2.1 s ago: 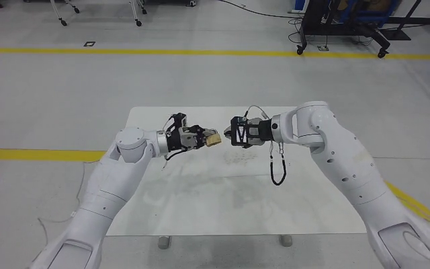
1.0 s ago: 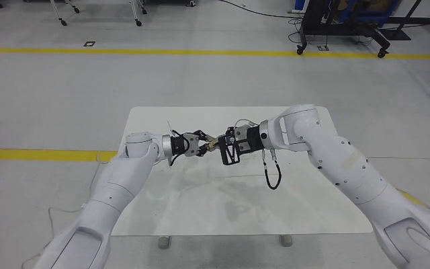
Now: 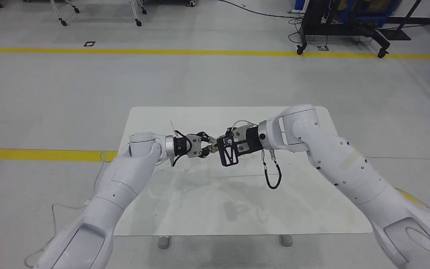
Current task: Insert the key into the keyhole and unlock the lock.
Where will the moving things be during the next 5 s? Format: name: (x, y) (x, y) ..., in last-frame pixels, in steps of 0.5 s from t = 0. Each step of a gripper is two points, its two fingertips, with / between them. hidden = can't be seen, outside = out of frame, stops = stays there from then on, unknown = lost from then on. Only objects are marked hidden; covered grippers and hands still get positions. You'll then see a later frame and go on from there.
robot's right gripper: (215, 147)/(215, 146) (216, 147)/(216, 146) (220, 146)/(219, 145) (220, 146)/(220, 146) (221, 147)/(220, 146) (221, 149)/(220, 145) (221, 148)/(220, 147) (222, 148)/(222, 147) (224, 148)/(224, 147) (226, 147)/(226, 147) (228, 155)/(224, 138)

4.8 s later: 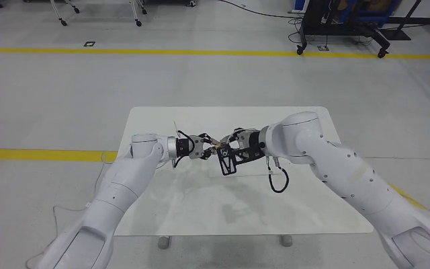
brass padlock: (218, 147) (215, 139) (214, 134) (213, 134) (212, 124) (214, 124) (219, 135) (215, 139) (205, 130) (201, 122) (200, 122)
small silver key: (222, 146) (221, 137) (222, 132) (221, 131) (218, 119) (221, 119) (228, 132) (220, 144) (208, 136) (206, 126) hidden
robot's left gripper: (225, 144)/(225, 143) (220, 136)/(220, 135) (219, 130)/(219, 129) (220, 131)/(220, 131) (211, 119)/(210, 118) (221, 132)/(221, 132) (220, 140)/(221, 139) (217, 136)/(217, 136) (204, 121)/(204, 121) (203, 116)/(203, 116) (203, 117)/(203, 117)
robot's right gripper: (227, 152)/(224, 141) (225, 149)/(224, 140) (214, 152)/(214, 152) (217, 142)/(217, 142) (215, 146)/(217, 131) (228, 155)/(232, 116) (227, 169)/(229, 131) (223, 171)/(223, 132) (221, 153)/(233, 115) (207, 144)/(229, 109) (207, 136)/(215, 118)

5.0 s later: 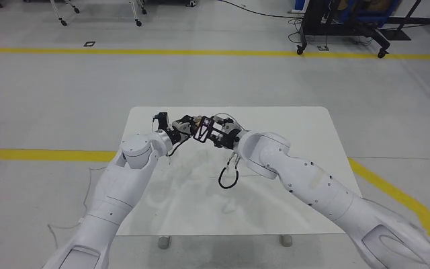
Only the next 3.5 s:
brass padlock: (200, 122) (199, 122) (199, 122) (198, 122) (208, 135) (224, 156) (226, 158) (227, 161)
small silver key: hidden hidden (204, 128) (203, 130) (212, 139) (228, 154) stops
robot's left gripper: (203, 117)/(203, 117) (203, 118)/(203, 117) (205, 118)/(204, 118) (200, 114)/(200, 114) (211, 128)/(211, 128) (225, 152)/(225, 151) (213, 155)/(228, 133) (195, 99)/(203, 74)
robot's right gripper: (207, 136)/(215, 118) (208, 130)/(209, 126) (206, 128)/(207, 128) (208, 126)/(208, 126) (240, 119)/(260, 105) (249, 118)/(272, 104) stops

